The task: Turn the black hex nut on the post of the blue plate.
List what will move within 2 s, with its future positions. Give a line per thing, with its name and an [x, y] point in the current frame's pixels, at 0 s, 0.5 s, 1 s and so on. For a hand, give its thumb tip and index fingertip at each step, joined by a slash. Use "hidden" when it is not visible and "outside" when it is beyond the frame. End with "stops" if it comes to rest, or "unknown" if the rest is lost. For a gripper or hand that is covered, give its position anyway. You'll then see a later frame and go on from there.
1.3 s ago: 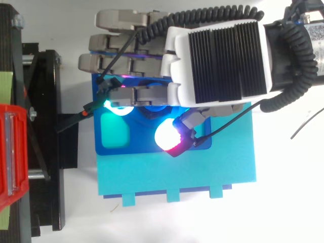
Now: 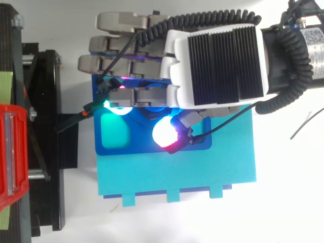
robot hand with glowing fingertips: [162, 133]/[116, 105] [162, 138]/[114, 107] [167, 157]/[107, 111] [232, 157]/[164, 99] [285, 162]/[212, 93]

